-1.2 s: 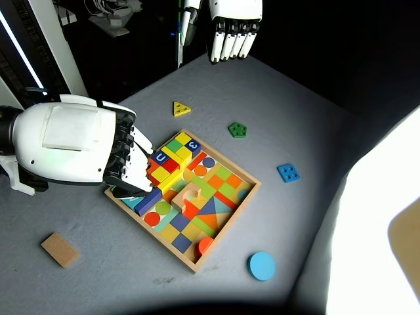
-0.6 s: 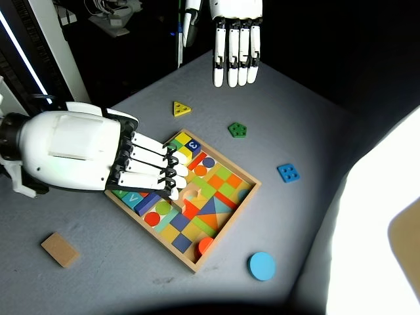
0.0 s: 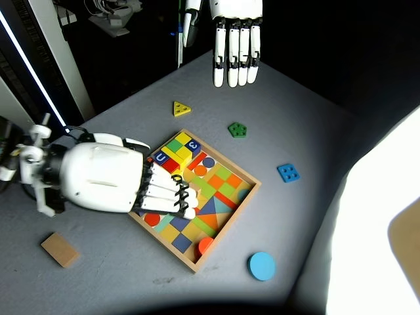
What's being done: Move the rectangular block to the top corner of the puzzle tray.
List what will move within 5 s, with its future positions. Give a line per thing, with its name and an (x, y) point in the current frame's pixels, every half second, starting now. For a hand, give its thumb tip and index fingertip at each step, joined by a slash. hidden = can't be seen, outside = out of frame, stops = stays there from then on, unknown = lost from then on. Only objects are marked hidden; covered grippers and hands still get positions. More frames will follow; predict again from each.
left robot hand: (150, 152)/(190, 190) (159, 148)/(202, 186) (165, 152)/(206, 190) (167, 151)/(207, 189) (168, 153)/(207, 190) (169, 155)/(208, 193) (168, 159)/(206, 198) (169, 170)/(208, 212) (170, 182)/(209, 228) (174, 191)/(212, 239) (179, 195)/(219, 244)

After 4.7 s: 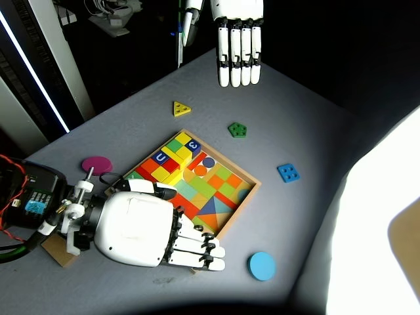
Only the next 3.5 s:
left robot hand: (176, 194)/(215, 242) (181, 195)/(221, 246) (179, 192)/(219, 242) (176, 192)/(216, 240) (179, 192)/(219, 241) (183, 192)/(224, 243) (173, 154)/(219, 205) (167, 132)/(216, 182)

